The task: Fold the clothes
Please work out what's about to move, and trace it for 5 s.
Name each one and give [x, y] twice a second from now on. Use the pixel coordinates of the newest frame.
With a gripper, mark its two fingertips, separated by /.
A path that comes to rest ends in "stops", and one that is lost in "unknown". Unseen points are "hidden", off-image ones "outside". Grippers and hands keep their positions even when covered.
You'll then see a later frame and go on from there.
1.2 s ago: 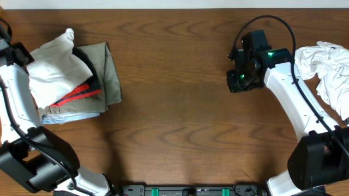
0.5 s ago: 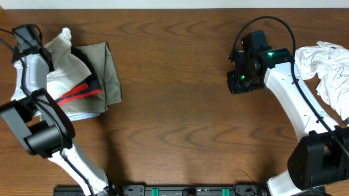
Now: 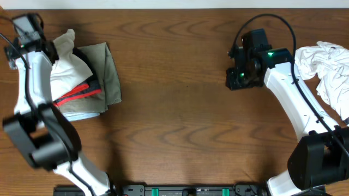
robot's left gripper: [13, 57]/[44, 53] [58, 39]/[88, 35] [62, 61]/[95, 57] [81, 114]/[111, 109] [85, 125]/[115, 120] stops
robot's right gripper: [226, 83]/[234, 82] [224, 54]/[249, 52] [255, 59]/[288, 56] [258, 109]/[290, 107] [257, 127]/[289, 126] [258, 128]/[290, 126] [272, 143]/[309, 141] [275, 151]/[312, 149] [272, 116]/[310, 114] [259, 106]/[292, 104] [250, 112]/[281, 106]

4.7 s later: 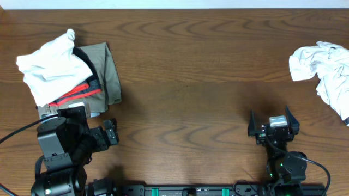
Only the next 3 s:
robot's left gripper: [86, 125]/[115, 120] [86, 125]/[115, 120] [85, 125]/[115, 120] [86, 122]/[117, 120] [86, 109]/[116, 107] [86, 113]/[115, 109] [87, 113]/[116, 109]

